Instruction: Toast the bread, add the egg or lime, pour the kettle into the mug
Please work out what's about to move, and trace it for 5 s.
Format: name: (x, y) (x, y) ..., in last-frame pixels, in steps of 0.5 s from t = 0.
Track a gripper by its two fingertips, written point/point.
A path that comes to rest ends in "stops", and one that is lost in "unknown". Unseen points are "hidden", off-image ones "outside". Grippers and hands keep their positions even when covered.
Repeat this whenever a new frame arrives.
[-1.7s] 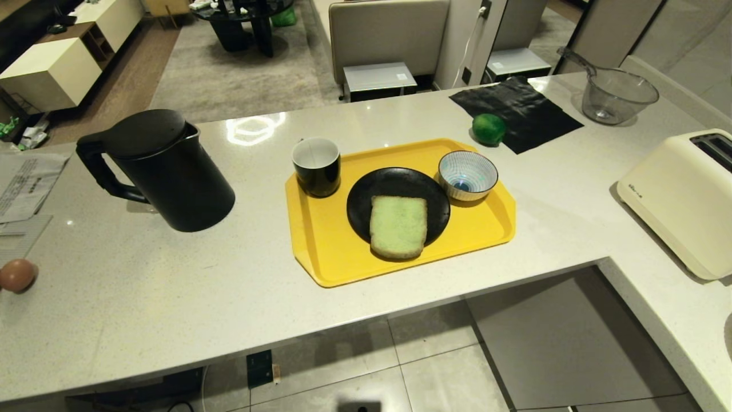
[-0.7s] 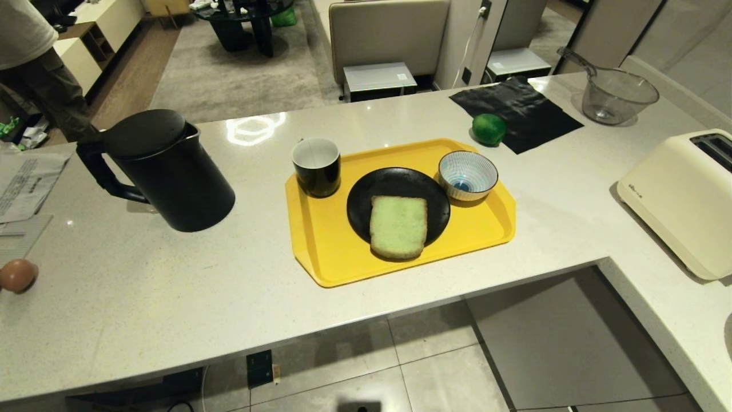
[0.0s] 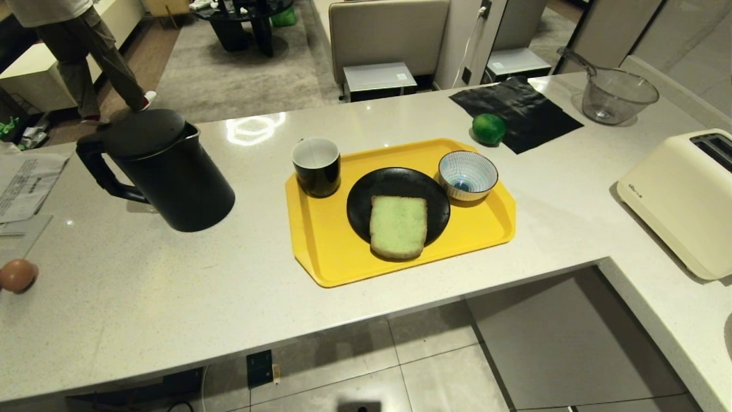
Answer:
robot's right gripper: outside outside outside (658, 225)/(658, 226) (587, 248)/(588, 248) (557, 277)/(557, 278) (516, 248)/(542, 265) (477, 248)/(510, 278) (425, 263)/(467, 290) (402, 255)/(448, 279) (387, 238)/(432, 263)

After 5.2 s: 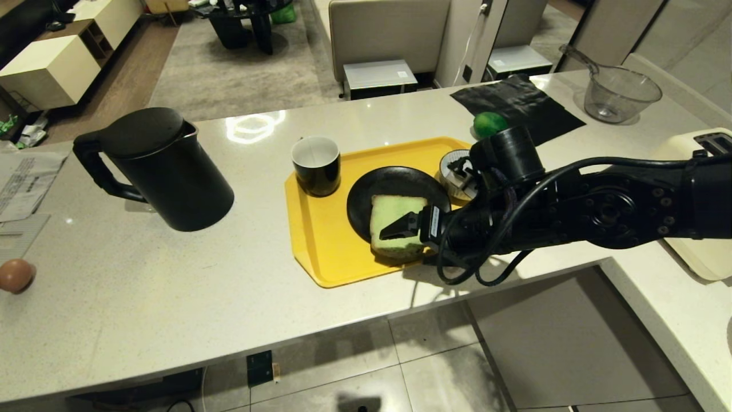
slice of green bread: (398, 227) (398, 227) (398, 227) (399, 228) (399, 229) (399, 229) (396, 228) (394, 226) (402, 218) (410, 205) (437, 166)
robot's right gripper: (384, 237)/(429, 261) (391, 236)/(434, 260) (390, 231)/(433, 256) (388, 232)/(430, 256) (385, 236)/(427, 259) (384, 237)/(425, 260) (390, 243)/(416, 257) (401, 248)/(402, 248) (405, 244)/(406, 245) (409, 225)/(410, 225) (431, 190)/(432, 191)

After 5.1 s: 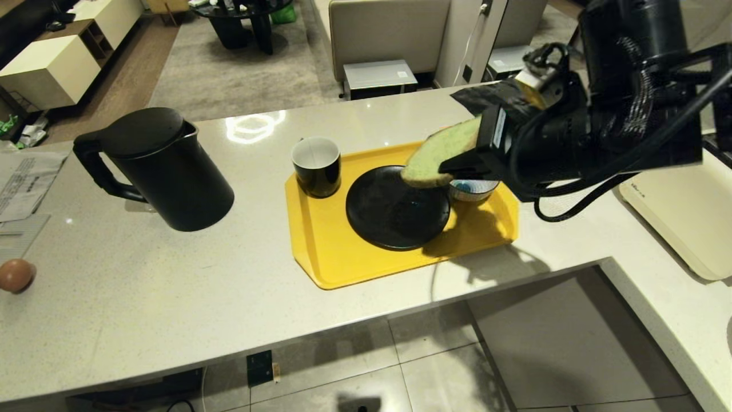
slice of green bread: (447, 152) (522, 85) (629, 68) (678, 53) (714, 37) (729, 59) hidden hidden hidden hidden hidden
robot's right gripper: (445, 171)/(446, 172) (516, 99)/(517, 100) (623, 74)/(624, 75) (685, 59)/(686, 60) outside/(731, 39) outside outside outside outside stops

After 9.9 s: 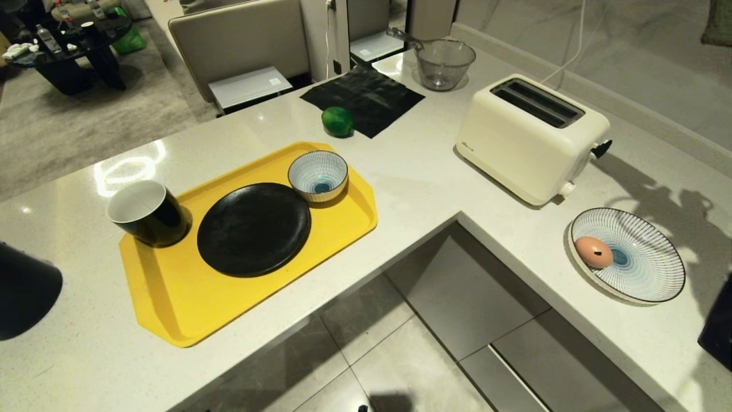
slice of green bread: (722, 18) (687, 18) (628, 32) (597, 32) (577, 41) (566, 54) (555, 67) (547, 78) (551, 79) (554, 81) (556, 84)
robot's right gripper: outside outside outside outside (599, 13)/(598, 15) (580, 31)/(579, 32) (567, 46)/(566, 48) (567, 57)/(566, 59) (572, 59)/(572, 61) (575, 61)/(574, 63) (591, 45)/(570, 68)

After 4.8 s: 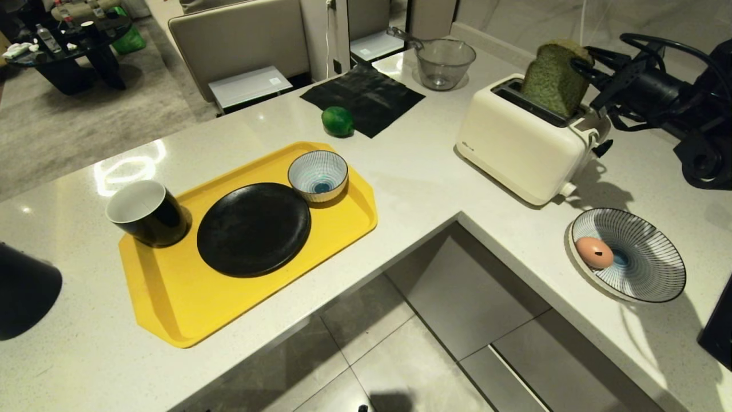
robot's right gripper: (583, 54)/(576, 62) (599, 35)/(564, 74) outside/(609, 33) outside/(690, 40) (717, 52)/(722, 125) (730, 87)/outside (703, 152)/(703, 153) (670, 140)/(670, 140) (634, 134)/(634, 134) (621, 129)/(621, 129) (609, 135)/(610, 135)

